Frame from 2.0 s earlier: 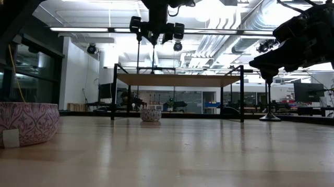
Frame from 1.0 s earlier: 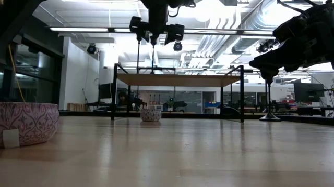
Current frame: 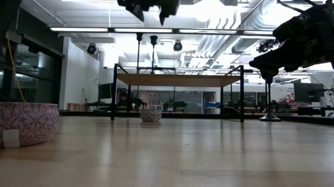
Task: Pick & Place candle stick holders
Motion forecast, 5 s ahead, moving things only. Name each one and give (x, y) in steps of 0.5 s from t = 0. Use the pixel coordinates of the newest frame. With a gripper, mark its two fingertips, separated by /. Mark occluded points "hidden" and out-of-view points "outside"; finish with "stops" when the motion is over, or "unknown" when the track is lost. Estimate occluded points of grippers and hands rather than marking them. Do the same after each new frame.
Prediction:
robot's left gripper: (143, 21)/(161, 25) (143, 18)/(162, 19) (181, 2)/outside outside (183, 4)/outside (186, 13)/(199, 4) (194, 12)/outside (195, 11)/outside (190, 15)/(196, 1) stops
robot's right gripper: (254, 61)/(249, 64) (254, 61)/(249, 64) (254, 61)/(249, 64) (252, 59)/(249, 66) (245, 29)/(244, 36) (273, 27)/(278, 28) (277, 53)/(286, 54) (266, 72)/(282, 74) (261, 77)/(276, 79) (262, 78)/(276, 80) (262, 79)/(272, 81)

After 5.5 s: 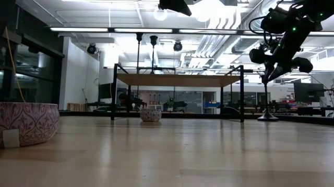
black candlestick holder: (267, 99) (267, 99) (267, 99) (267, 99) (264, 98) (263, 88) (263, 71) (264, 42) (263, 9) (255, 4) (242, 4)
robot's left gripper: (190, 16)/(196, 1) (190, 16)/(196, 1) (190, 16)/(196, 2) (189, 17)/(194, 3) (189, 17)/(194, 3) (189, 17)/(194, 3) (191, 15)/outside outside outside outside outside
robot's right gripper: (265, 80)/(268, 81) (266, 82)/(270, 83) (256, 83)/(269, 84) (257, 82)/(267, 84) (259, 83)/(265, 83) (256, 77)/(260, 78) (258, 63)/(262, 66) (263, 19)/(265, 23) outside outside outside

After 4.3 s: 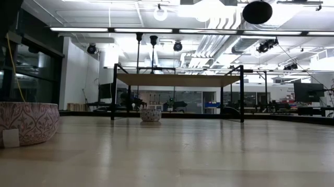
black candlestick holder: (260, 4) (247, 4) (235, 4) (224, 4) (223, 7) (223, 8) (221, 11) (204, 18) (166, 14) (141, 26) (140, 35)
robot's left gripper: outside outside outside outside outside outside outside (208, 2)/(209, 2) outside (147, 10)/(148, 10) (143, 18)/(144, 18)

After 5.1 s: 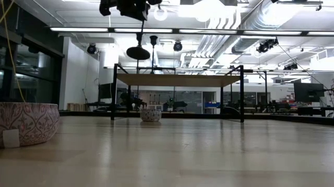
black candlestick holder: (141, 36) (139, 43) (138, 49) (138, 53) (137, 56) (137, 56) (137, 57) (138, 56) (135, 55) (134, 53) (137, 55)
robot's left gripper: (144, 19)/(145, 19) (143, 29)/(144, 29) (141, 38)/(143, 38) (138, 43)/(140, 43) (138, 44)/(139, 44) (136, 44)/(138, 44) (139, 46)/(141, 46) (140, 46)/(142, 46) (138, 48)/(147, 48) (139, 44)/(151, 43) (137, 46)/(150, 45)
robot's right gripper: outside outside outside outside/(242, 0) outside/(243, 1) outside/(243, 2) outside/(242, 4) stops

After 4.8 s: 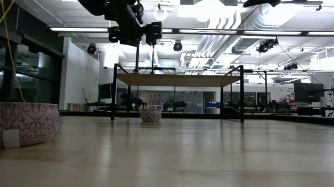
robot's left gripper: (138, 45)/(151, 44) (138, 45)/(151, 45) (136, 43)/(149, 43) (137, 38)/(151, 38) (144, 27)/(158, 26) (150, 18)/(165, 11) (168, 12)/outside (172, 11)/outside (167, 19)/(175, 0) (167, 20)/(174, 1) (164, 25)/(171, 7)
robot's right gripper: outside/(242, 6) outside/(243, 8) outside/(244, 9) (242, 2)/(245, 11) (242, 3)/(246, 11) (258, 1)/(258, 15) (294, 7)/(295, 26) (315, 25)/(330, 43) outside outside outside

